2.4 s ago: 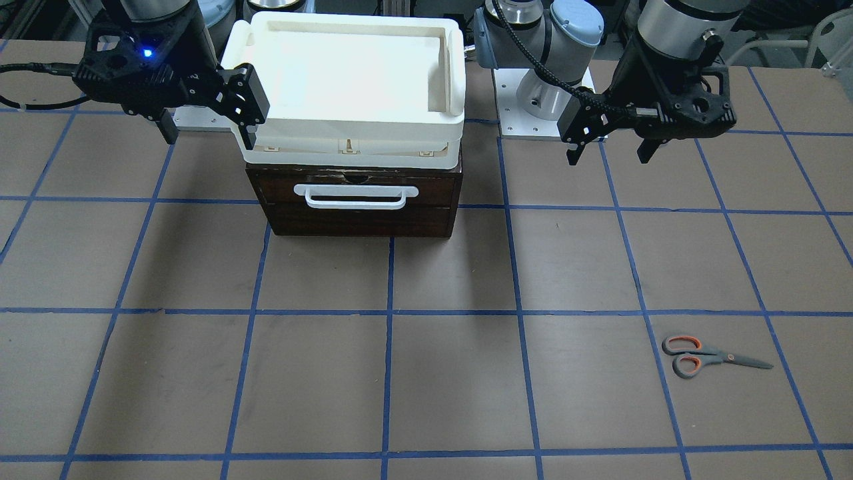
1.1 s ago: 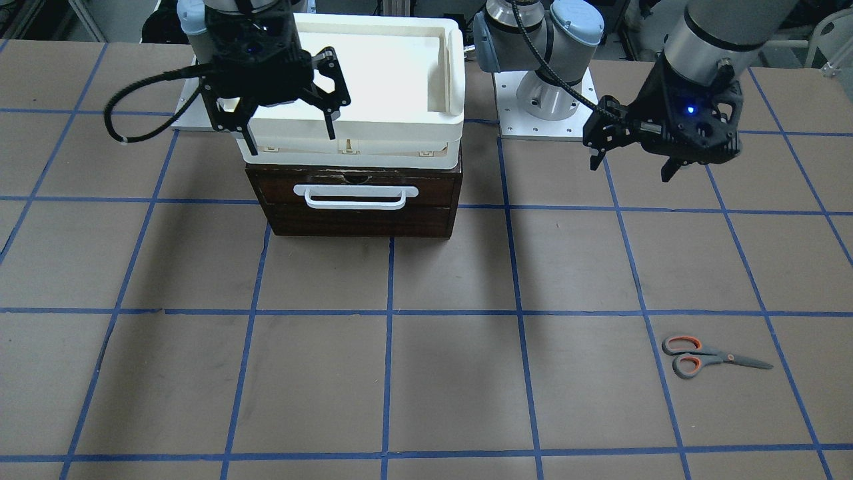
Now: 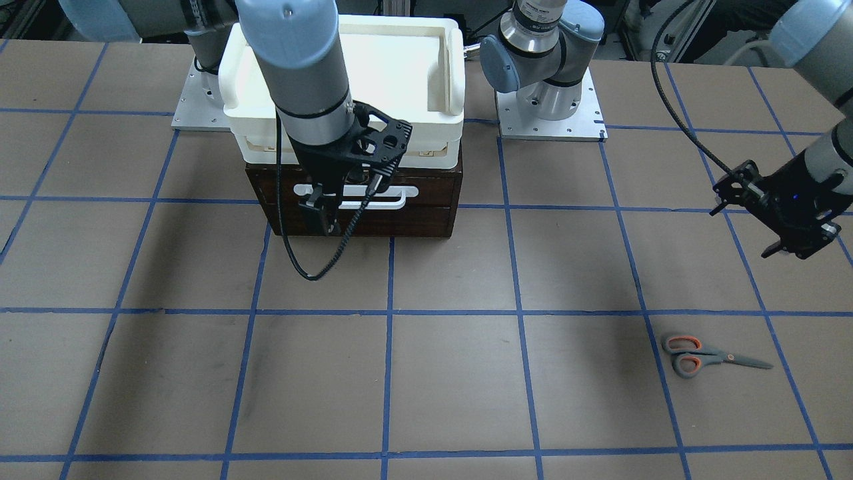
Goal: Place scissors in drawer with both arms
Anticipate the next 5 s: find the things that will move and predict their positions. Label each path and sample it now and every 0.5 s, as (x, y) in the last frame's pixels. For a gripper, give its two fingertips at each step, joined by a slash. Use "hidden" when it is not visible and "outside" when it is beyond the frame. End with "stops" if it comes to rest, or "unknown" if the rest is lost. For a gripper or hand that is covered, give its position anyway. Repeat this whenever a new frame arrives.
robot's left gripper: (762, 266)/(720, 226) (763, 303)/(728, 260) (758, 330)/(732, 285) (748, 350)/(732, 305) (743, 359)/(731, 316) (739, 358)/(728, 321) (730, 358)/(720, 325) (725, 363)/(713, 325) (723, 367)/(710, 325) (720, 367)/(707, 327) (715, 367)/(704, 330)

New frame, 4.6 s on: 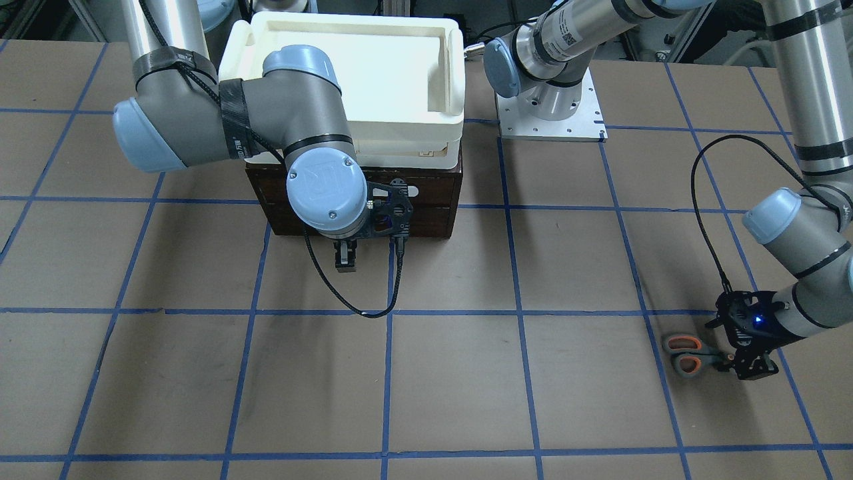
wooden drawer with white handle: (355, 157) (355, 157) (355, 157) (355, 157) (355, 157) (355, 157) (355, 157) (355, 159) (356, 165) (356, 174) (356, 185)
robot's right gripper: (344, 197)/(346, 247) (340, 190)/(341, 242) (345, 197)/(346, 247) (342, 195)/(344, 244) (343, 196)/(346, 245) (342, 191)/(345, 237) (343, 189)/(345, 234) (345, 196)/(347, 233) (346, 205)/(348, 231) (347, 216)/(348, 241) (350, 230)/(351, 255)

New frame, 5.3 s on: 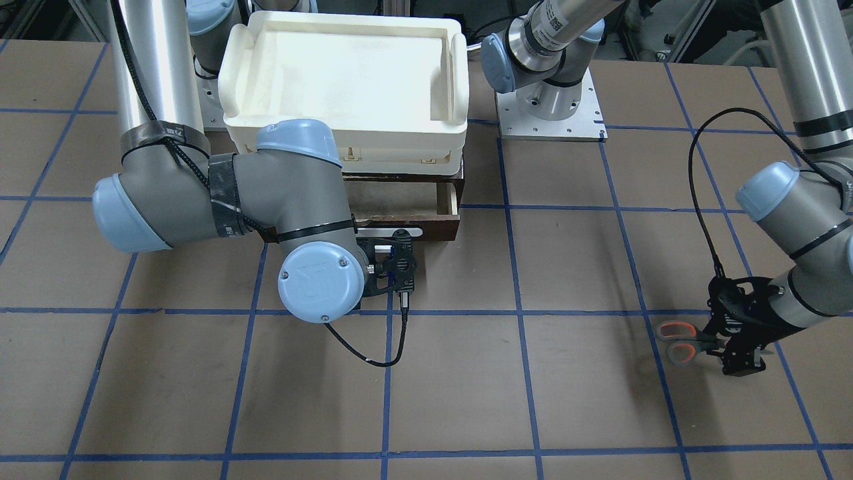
grey scissors with orange handles: (704, 344) (695, 325) (687, 306) (676, 285) (658, 257) (640, 229) (619, 204) (572, 204) (526, 204) (479, 206) (434, 214)
wooden drawer with white handle: (356, 192) (355, 202) (355, 212) (354, 221) (353, 226) (352, 231) stops
robot's left gripper: (705, 355)/(701, 336) (707, 349)/(703, 330) (697, 334)/(694, 313) (683, 300)/(681, 279) (665, 256)/(665, 235) (639, 229)/(642, 208) (619, 223)/(622, 202) (592, 220)/(594, 199) (547, 218)/(548, 196) (485, 220)/(487, 199) (436, 227)/(439, 207)
robot's right gripper: (350, 238)/(352, 262) (347, 250)/(349, 273) (348, 266)/(349, 286) (348, 282)/(349, 301) (343, 293)/(344, 317) (340, 298)/(341, 327) (332, 277)/(333, 338) (293, 215)/(281, 279) (242, 128)/(203, 182) (254, 100)/(185, 131) (262, 111)/(186, 114)

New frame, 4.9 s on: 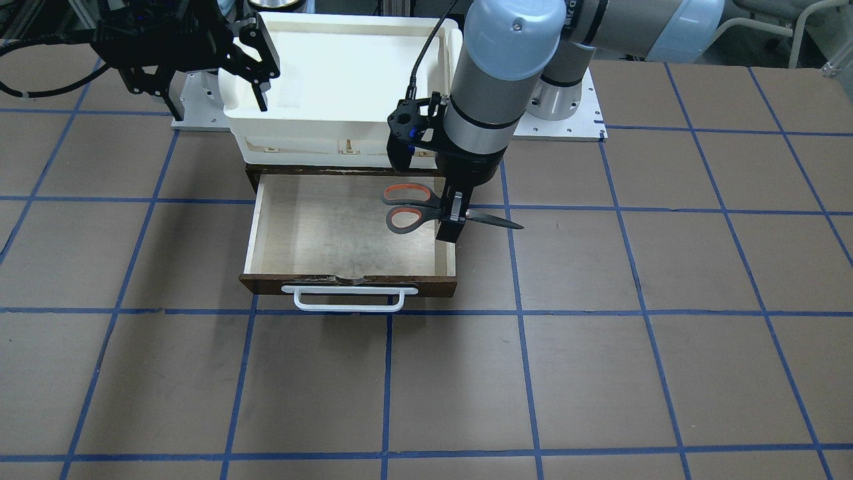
grey scissors with orange handles: (440, 212) (405, 224) (378, 232) (369, 232) (359, 232) (356, 232) (355, 233) (357, 240) stops
robot's left gripper: (445, 226)/(448, 205) (407, 235)/(411, 215) (383, 245)/(386, 226) (370, 247)/(374, 228) (365, 245)/(368, 226) (364, 242)/(367, 223) (362, 243)/(365, 224) (360, 251)/(367, 209) (374, 244)/(379, 201) (444, 232)/(435, 182) (512, 192)/(489, 144)
robot's right gripper: (262, 109)/(186, 117) (260, 120)/(187, 113) (261, 123)/(189, 115) (262, 124)/(190, 116) (259, 121)/(187, 113) (258, 121)/(186, 113) stops

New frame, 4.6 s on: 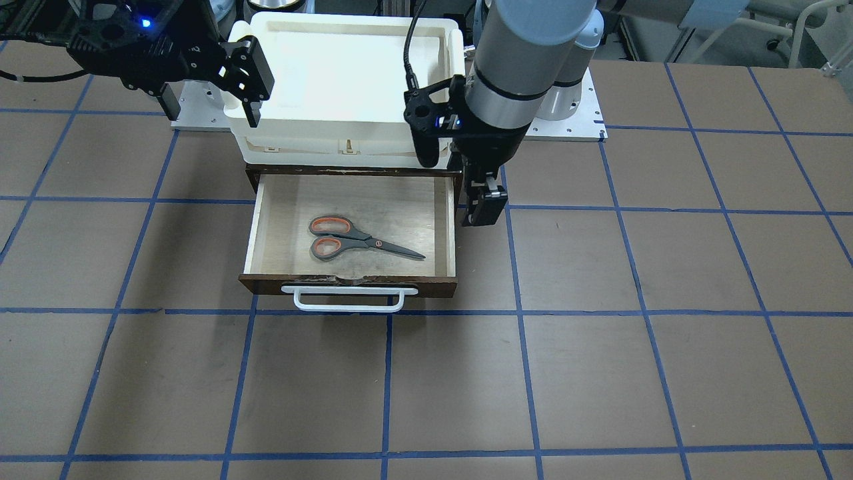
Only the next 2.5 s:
robot's left gripper: (464, 223)/(452, 172) (528, 187)/(497, 140) (561, 171)/(506, 140) (586, 164)/(524, 150) (588, 161)/(525, 150) (592, 157)/(525, 147)

